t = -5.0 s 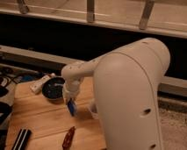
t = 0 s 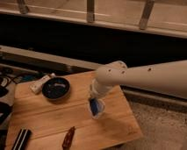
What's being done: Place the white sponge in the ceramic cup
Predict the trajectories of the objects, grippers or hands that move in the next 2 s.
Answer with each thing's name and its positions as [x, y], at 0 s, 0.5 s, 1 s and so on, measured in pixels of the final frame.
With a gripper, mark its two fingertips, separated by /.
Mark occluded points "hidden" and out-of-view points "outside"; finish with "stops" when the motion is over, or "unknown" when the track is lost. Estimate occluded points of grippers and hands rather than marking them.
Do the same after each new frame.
robot's right gripper: [91, 98]/[92, 98] [91, 99]/[92, 98] [91, 99]/[93, 99] [84, 98]/[98, 97] [83, 98]/[103, 97]

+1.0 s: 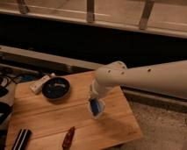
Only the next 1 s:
robot's right gripper: [91, 99]/[93, 99] [84, 98]/[98, 97] [83, 98]/[103, 97]

